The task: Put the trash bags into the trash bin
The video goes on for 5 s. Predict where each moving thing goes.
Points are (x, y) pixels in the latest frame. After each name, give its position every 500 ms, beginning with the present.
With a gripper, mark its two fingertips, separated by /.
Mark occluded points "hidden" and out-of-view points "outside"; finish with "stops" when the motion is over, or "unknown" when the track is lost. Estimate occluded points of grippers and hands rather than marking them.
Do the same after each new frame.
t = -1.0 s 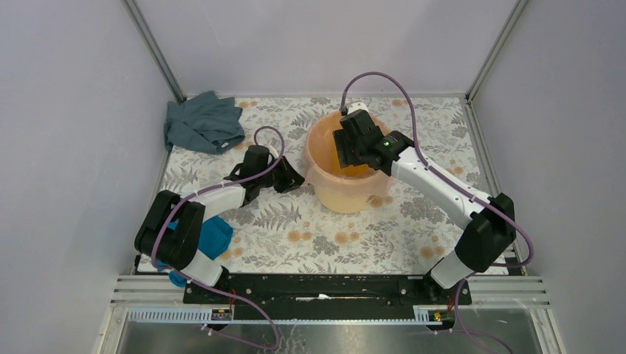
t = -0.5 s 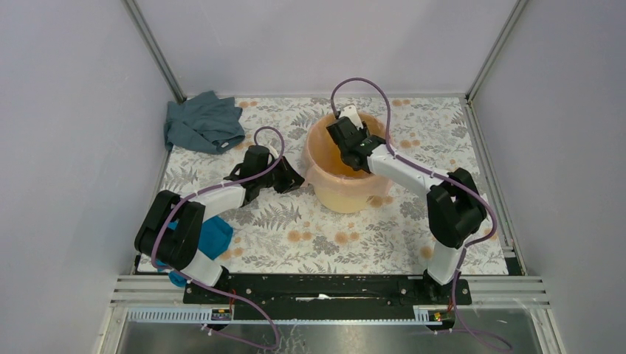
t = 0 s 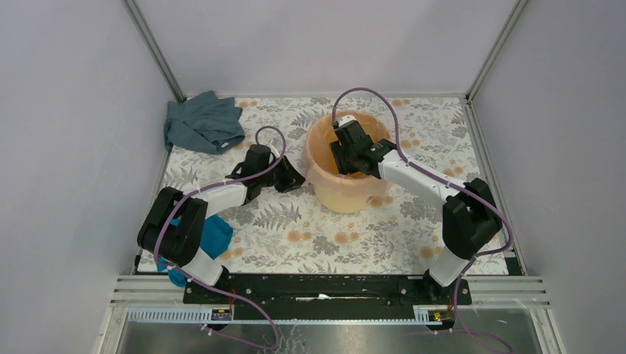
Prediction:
orange bin lined with a translucent bag: (349, 161) (349, 161) (349, 161) (349, 161) (349, 161) (349, 160) (352, 156) (398, 133) (434, 118) (444, 118) (446, 117)
robot's left gripper: (308, 183)/(309, 182) (308, 183)/(309, 182) (309, 183)/(310, 182) (304, 185)/(310, 181) (272, 174)/(292, 164) (199, 152)/(221, 137) (195, 159)/(218, 143) (206, 158)/(230, 145) (217, 156)/(241, 144) (229, 156)/(253, 145) (225, 144)/(250, 133)
robot's right gripper: (342, 168)/(356, 163) (339, 189)/(352, 183) (336, 187)/(356, 178) (333, 158)/(360, 149) (336, 147)/(366, 135) (280, 221)/(294, 191) (299, 207)/(315, 186) (344, 174)/(364, 161) (369, 146)/(390, 135) (363, 142)/(385, 131) (341, 171)/(366, 161)

